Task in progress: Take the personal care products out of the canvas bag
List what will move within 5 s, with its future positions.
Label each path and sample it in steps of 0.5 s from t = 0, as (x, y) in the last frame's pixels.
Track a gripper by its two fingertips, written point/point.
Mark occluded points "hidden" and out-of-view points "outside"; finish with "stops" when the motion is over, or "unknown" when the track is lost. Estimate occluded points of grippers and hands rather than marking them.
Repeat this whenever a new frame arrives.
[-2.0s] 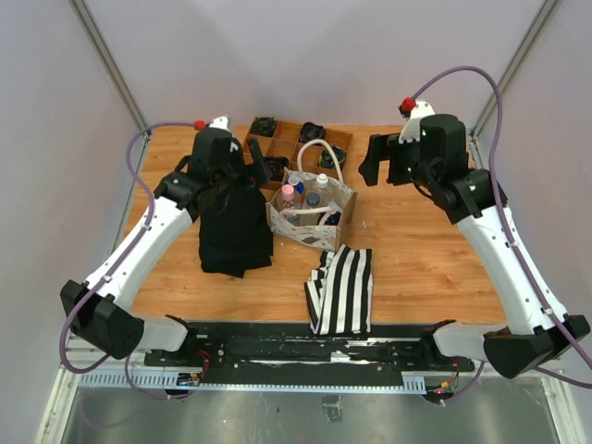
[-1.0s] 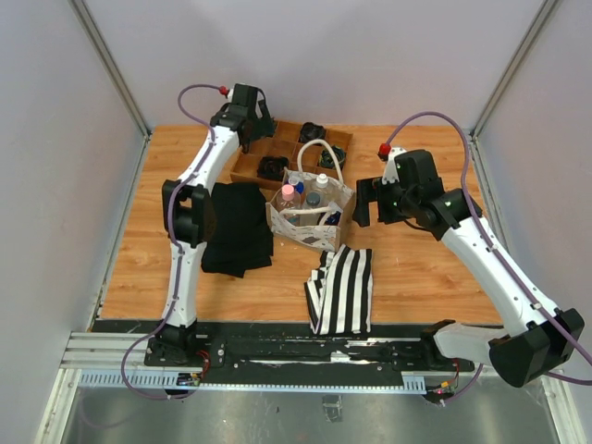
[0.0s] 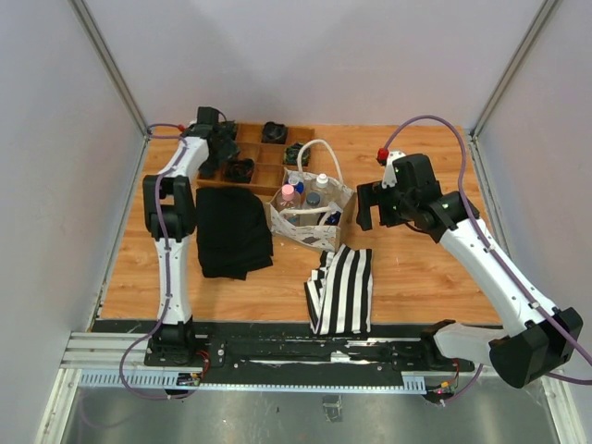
wooden compartment tray: (256, 159) (191, 169) stops
black cloth: (233, 232) (222, 242) (222, 242) (222, 242) (215, 245) (209, 248) (195, 258) (191, 261) (187, 264) (169, 266) (140, 268)
robot's left gripper: (212, 175)/(232, 158) (158, 197)/(173, 173) (162, 187)/(177, 163) (208, 196)/(231, 174) (219, 244)/(243, 225) (220, 254)/(241, 233) (163, 272)/(175, 242) (183, 244)/(201, 216) (220, 261)/(243, 241) (204, 259)/(226, 238) (150, 268)/(165, 240)
robot's right gripper: (358, 220)/(391, 212) (356, 224)/(387, 216) (357, 226)/(388, 218) (342, 240)/(374, 223) (338, 254)/(368, 235) (336, 272)/(367, 251) (348, 263)/(381, 244) (344, 264)/(376, 244) (342, 264)/(374, 244) (348, 262)/(381, 241) (352, 261)/(385, 241)

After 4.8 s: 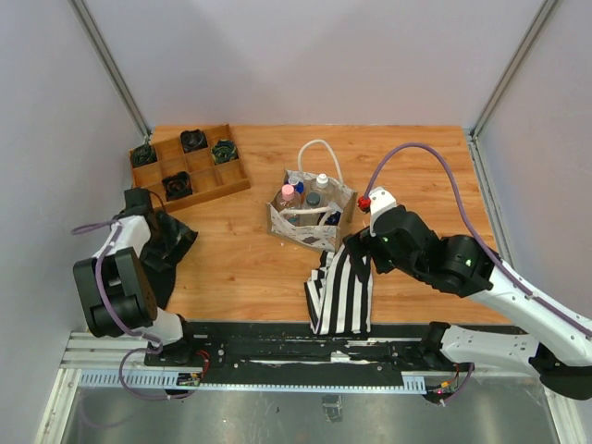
black cloth: (144, 267) (134, 269) stops
black and white striped cloth: (339, 291) (339, 291) (339, 291) (339, 291) (339, 291) (339, 291) (339, 291) (340, 291) (395, 275) (438, 265) (446, 266)
robot's left gripper: (170, 266)/(188, 240) (164, 245)/(181, 218) (203, 217)/(221, 195) (234, 193)/(253, 173) (229, 191)/(246, 170) (225, 189)/(242, 167) (221, 187)/(238, 165) (231, 157)/(252, 135) (226, 164)/(248, 142) (223, 175)/(245, 154) (218, 177)/(242, 156)
robot's right gripper: (351, 260)/(385, 240) (350, 262)/(383, 242) (349, 262)/(382, 241) (356, 265)/(389, 245) (374, 268)/(409, 251) (365, 279)/(399, 263) (345, 302)/(376, 290) (318, 310)/(347, 299) (374, 263)/(404, 273) (428, 251)/(457, 266) (416, 245)/(446, 261)

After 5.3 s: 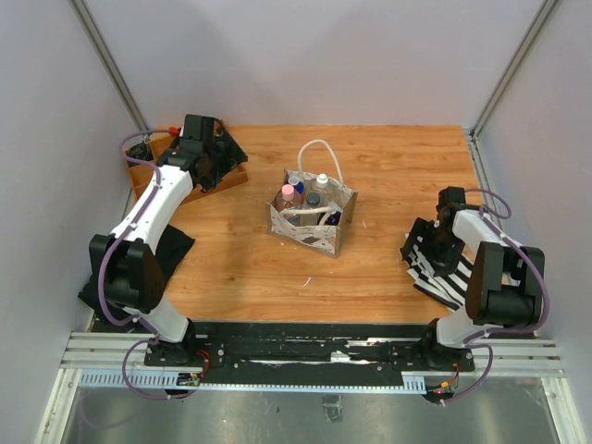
black and white striped cloth: (447, 266) (474, 266) stops
orange bottle with blue top: (331, 225) (331, 225) (331, 225) (331, 225) (331, 225) (332, 222) (336, 214) (360, 203) (392, 200) (393, 223) (392, 226)
robot's left gripper: (221, 180)/(245, 159) (225, 173)/(248, 153) (224, 179)/(249, 160) (238, 175)/(266, 164) (252, 180)/(281, 175) (255, 179)/(284, 175) (258, 181)/(288, 179) (264, 186)/(292, 189) (273, 185)/(296, 189) (285, 189)/(292, 190) (285, 189)/(293, 191)
robot's right gripper: (404, 259)/(433, 275) (435, 252)/(465, 267) (451, 206)/(485, 218) (353, 173)/(372, 168) (320, 207)/(336, 197) (326, 212)/(334, 207) (333, 208)/(341, 203) (364, 163)/(374, 158) (394, 179)/(404, 176) (396, 206)/(405, 204) (388, 216)/(407, 213)

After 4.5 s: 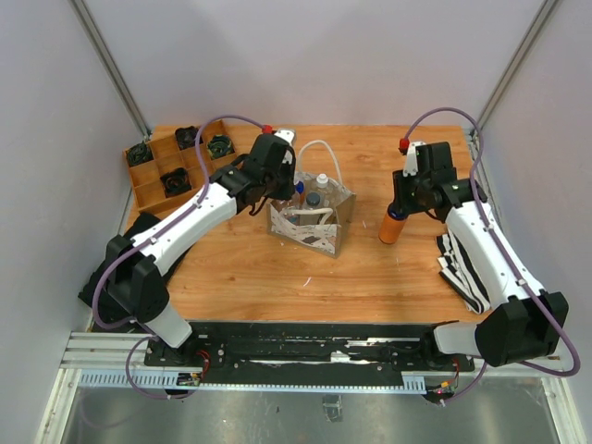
clear bottle with pink cap: (288, 206) (286, 197) (284, 188) (279, 179) (254, 172) (241, 197) (243, 227) (244, 244) (251, 243) stops
clear bottle with white cap: (321, 196) (321, 196) (321, 196) (321, 196) (321, 196) (321, 196) (321, 196) (323, 192) (332, 173) (374, 146) (389, 176)
robot's left gripper: (285, 189)/(292, 190) (286, 189)/(294, 191) (285, 177)/(293, 179) (273, 141)/(283, 141) (247, 135)/(257, 136) (231, 166)/(241, 167) (232, 196)/(242, 196) (231, 220)/(240, 219) (228, 215)/(252, 211) (236, 177)/(260, 175) (291, 162)/(312, 165)
robot's right gripper: (396, 206)/(405, 204) (388, 215)/(408, 213) (377, 192)/(411, 186) (342, 189)/(372, 179) (315, 180)/(337, 171) (313, 179)/(328, 172) (315, 185)/(328, 178) (318, 184)/(327, 180) (326, 151)/(335, 146) (374, 117)/(386, 114) (386, 154)/(397, 152)

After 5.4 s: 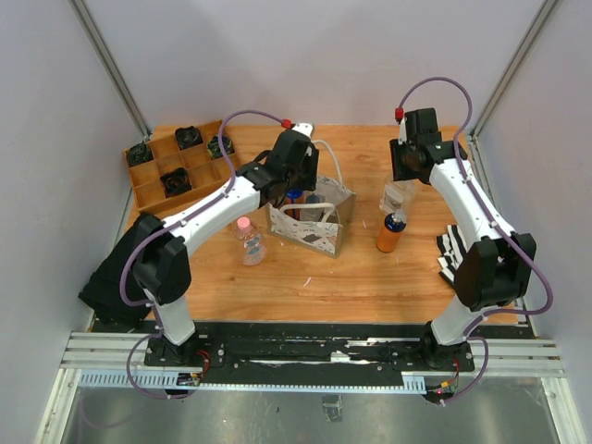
orange bottle with blue top: (293, 198) (293, 198) (295, 200) (293, 199) (295, 201) (297, 201) (297, 200) (298, 197) (298, 164) (272, 152) (251, 171)
robot's left gripper: (302, 177)/(316, 180) (292, 183)/(312, 186) (290, 185)/(312, 188) (288, 184)/(309, 186) (290, 196)/(309, 197) (281, 197)/(305, 198) (290, 190)/(307, 190) (290, 188)/(308, 188) (289, 148)/(308, 148) (263, 121)/(285, 119) (239, 154)/(259, 152)
robot's right gripper: (396, 175)/(406, 174) (391, 177)/(400, 176) (389, 176)/(399, 175) (388, 175)/(398, 174) (388, 175)/(398, 174) (388, 175)/(397, 174) (378, 177)/(403, 174) (354, 181)/(380, 172) (325, 208)/(345, 195) (313, 207)/(334, 193) (299, 205)/(319, 190)

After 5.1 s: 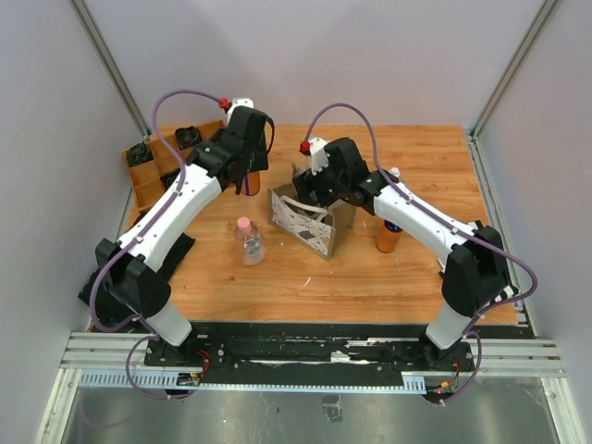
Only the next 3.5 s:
orange bottle with blue top: (250, 178) (251, 202) (254, 219) (258, 223) stops
clear bottle with dark cap: hidden hidden hidden (339, 189) (369, 185) (375, 198) (374, 212) (373, 220)
robot's left gripper: (238, 161)/(258, 159) (233, 187)/(253, 184) (239, 208)/(257, 204) (233, 203)/(257, 197) (229, 195)/(256, 188) (230, 195)/(257, 188) (232, 191)/(260, 185) (234, 191)/(261, 185)
robot's right gripper: (298, 206)/(319, 191) (298, 211)/(319, 195) (304, 211)/(325, 196) (320, 173)/(346, 156) (354, 167)/(382, 152) (374, 184)/(402, 173) (364, 204)/(388, 195) (361, 198)/(392, 190)

